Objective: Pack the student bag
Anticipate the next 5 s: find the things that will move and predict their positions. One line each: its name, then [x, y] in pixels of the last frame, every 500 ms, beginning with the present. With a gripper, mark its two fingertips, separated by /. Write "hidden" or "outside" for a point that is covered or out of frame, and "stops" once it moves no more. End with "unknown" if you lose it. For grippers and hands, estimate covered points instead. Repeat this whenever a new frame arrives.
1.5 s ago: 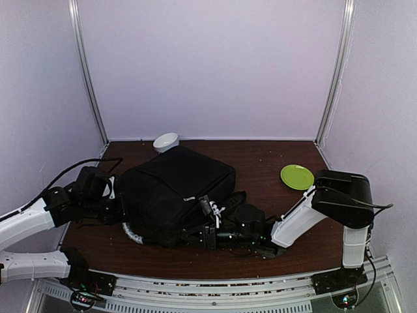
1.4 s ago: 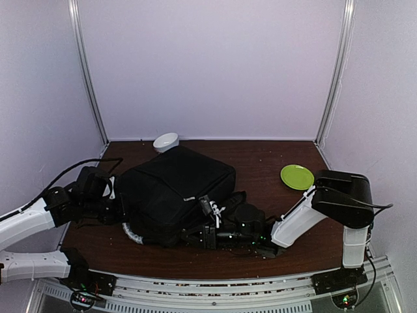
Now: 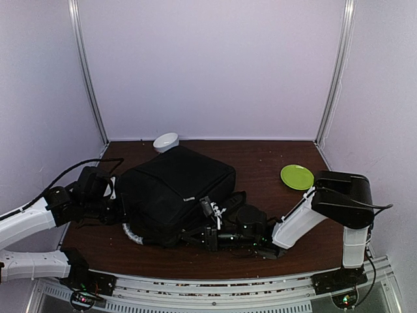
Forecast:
black backpack: [177, 194] [177, 194] [177, 194] [177, 195] [177, 196] [177, 196] [181, 195] [194, 189] [206, 181] stops
left gripper: [136, 214]/[136, 209] [136, 214]/[136, 209] [136, 214]/[136, 209] [136, 214]/[136, 209] [137, 215]/[137, 209] [137, 216]/[137, 210] [146, 219]/[146, 214] [173, 220]/[173, 214] [196, 210]/[195, 204] [183, 209]/[182, 199] [147, 209]/[149, 202]
right gripper: [180, 237]/[182, 233] [181, 238]/[183, 233] [179, 239]/[181, 234] [183, 240]/[185, 235] [188, 240]/[189, 235] [196, 234]/[196, 228] [214, 230]/[215, 223] [238, 219]/[237, 208] [254, 219]/[252, 208] [245, 219]/[243, 208] [235, 212]/[236, 203]

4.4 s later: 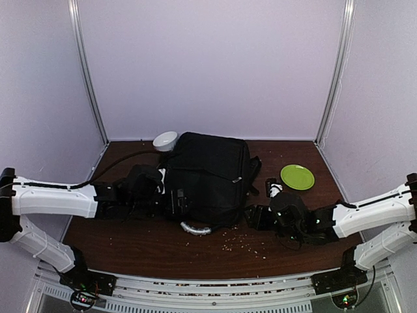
black backpack: [206, 181] [206, 181] [206, 181] [206, 181] [208, 181] [214, 181] [218, 181] stops
left gripper: [190, 209]/[188, 199] [154, 209]/[155, 202] [146, 201]/[148, 194] [152, 189]/[152, 181] [171, 185]/[169, 178] [184, 185]/[183, 175] [137, 149]/[140, 133] [102, 133]/[107, 118] [108, 143]/[111, 132] [108, 157]/[110, 145] [111, 157]/[114, 147]
right gripper: [247, 220]/[245, 209] [237, 213]/[237, 204] [245, 211]/[244, 200] [265, 211]/[259, 196] [276, 212]/[269, 194] [281, 209]/[273, 191] [305, 154]/[299, 133] [334, 129]/[334, 104] [339, 154]/[341, 130] [325, 148]/[333, 128] [339, 147]/[346, 128]

